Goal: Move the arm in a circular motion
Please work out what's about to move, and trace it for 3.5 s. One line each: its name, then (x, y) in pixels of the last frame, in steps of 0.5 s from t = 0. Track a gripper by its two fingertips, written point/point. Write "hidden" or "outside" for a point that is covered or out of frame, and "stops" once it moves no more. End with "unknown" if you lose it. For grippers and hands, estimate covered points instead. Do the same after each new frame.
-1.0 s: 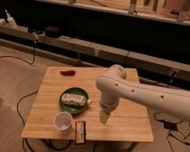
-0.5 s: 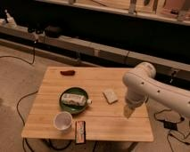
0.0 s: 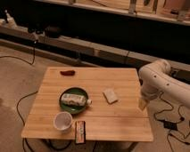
robot's right gripper: (154, 103)/(142, 112) (140, 87)/(129, 96) (115, 80)/(107, 90) (96, 83)/(92, 96) (87, 93)/(84, 108) (104, 107)/(98, 123) (119, 109)/(111, 125) (134, 110)/(125, 124)

